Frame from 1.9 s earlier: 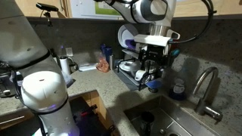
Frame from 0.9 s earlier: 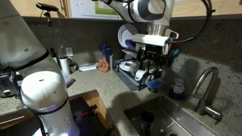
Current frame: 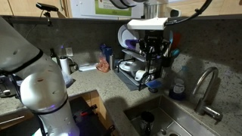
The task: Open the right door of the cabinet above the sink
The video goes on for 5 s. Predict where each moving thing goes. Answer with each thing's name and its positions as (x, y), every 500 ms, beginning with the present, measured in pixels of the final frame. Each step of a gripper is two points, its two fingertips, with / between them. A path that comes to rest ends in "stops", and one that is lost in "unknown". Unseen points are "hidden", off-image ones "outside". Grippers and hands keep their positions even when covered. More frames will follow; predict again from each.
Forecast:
gripper: (157, 62)/(148, 60) (157, 49)/(157, 49) (162, 35)/(162, 35) (168, 16)/(168, 16) outside outside outside outside outside outside outside

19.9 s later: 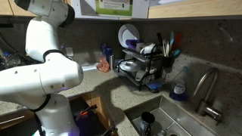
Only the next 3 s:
gripper: outside outside outside outside outside outside (219, 40)/(219, 40)

